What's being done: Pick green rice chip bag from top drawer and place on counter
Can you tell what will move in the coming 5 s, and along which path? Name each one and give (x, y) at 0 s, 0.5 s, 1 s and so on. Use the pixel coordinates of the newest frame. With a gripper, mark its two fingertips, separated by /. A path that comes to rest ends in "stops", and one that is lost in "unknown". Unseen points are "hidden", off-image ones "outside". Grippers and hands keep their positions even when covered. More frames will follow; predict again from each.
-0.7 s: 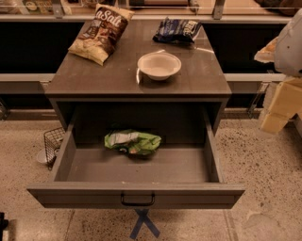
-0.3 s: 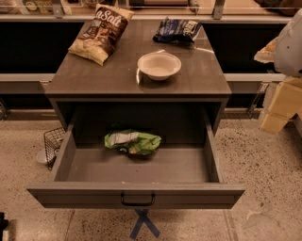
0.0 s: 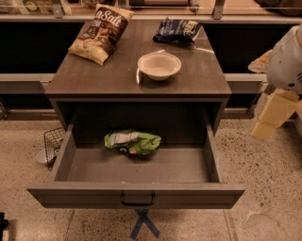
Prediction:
robot gripper: (252, 140)/(250, 68) (215, 157)/(222, 93) (193, 160)/(207, 102) (179, 158)/(198, 102) (167, 162)/(188, 113) (154, 162)/(178, 119) (144, 161)/(167, 119) (136, 160)/(158, 118) (133, 156)/(150, 123) (130, 151)/(143, 128) (136, 149)/(146, 129)

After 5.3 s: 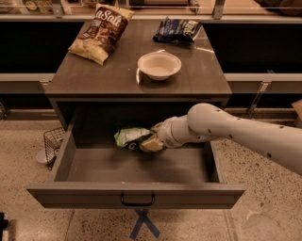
green rice chip bag: (141, 139) (150, 133) (159, 126) (174, 111) (189, 87) (198, 68) (199, 63) (200, 57) (201, 55) (200, 69) (199, 70)
white paper bowl: (159, 66) (159, 66) (159, 66) (159, 66) (159, 66) (159, 66) (159, 66) (159, 66) (159, 66) (151, 63) (144, 66)
robot gripper: (142, 146)/(150, 130) (151, 140)/(159, 124) (161, 134)/(168, 118) (177, 118)/(185, 102) (193, 93)/(201, 76) (203, 75)/(211, 57) (202, 71)/(210, 53) (202, 66)/(210, 50) (202, 65)/(210, 48) (199, 72)/(221, 45) (205, 79)/(241, 39)

